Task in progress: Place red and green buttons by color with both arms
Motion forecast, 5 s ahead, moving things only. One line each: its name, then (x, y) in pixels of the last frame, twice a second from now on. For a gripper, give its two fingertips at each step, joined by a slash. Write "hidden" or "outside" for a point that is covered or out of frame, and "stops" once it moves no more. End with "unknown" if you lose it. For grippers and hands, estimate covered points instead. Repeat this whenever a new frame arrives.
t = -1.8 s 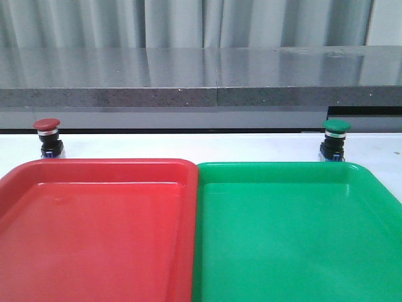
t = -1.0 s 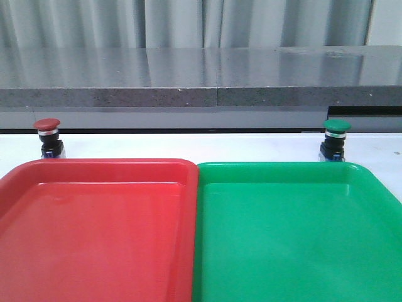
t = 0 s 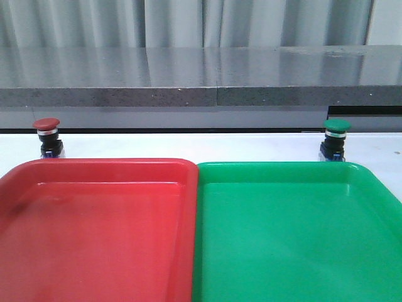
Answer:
red push button: (50, 140) (50, 140) (50, 140) (50, 137) (51, 121) (61, 112) (65, 178) (63, 207) stops
robot's left gripper: outside (10, 63)/(41, 61) (26, 113)/(63, 111) (37, 135)/(66, 133) (43, 125)/(63, 123) (51, 87)/(71, 86) (59, 151)/(82, 152) (54, 203)/(78, 203) (44, 206)/(88, 207) (34, 94)/(60, 91) outside

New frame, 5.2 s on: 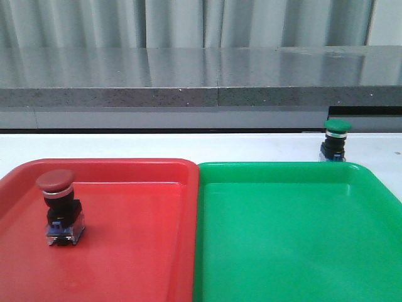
robot's right gripper: outside outside outside outside outside outside outside outside outside outside (335, 78)/(386, 84)

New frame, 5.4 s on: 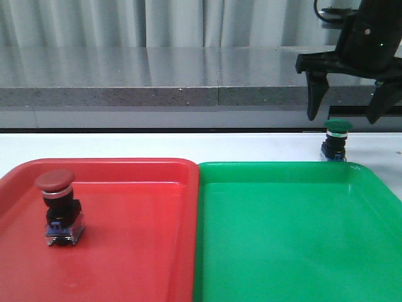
green push button: (334, 143) (336, 132) (338, 121) (333, 70) (298, 140) (290, 206) (291, 214) stops
robot's right gripper: (316, 120)/(362, 124) (313, 142)/(353, 145) (321, 141)/(345, 142) (317, 64)/(343, 66) (279, 131)/(310, 134) (268, 198)/(301, 199) (265, 209)/(306, 209) (245, 139)/(297, 146) (369, 17)/(393, 21) outside outside

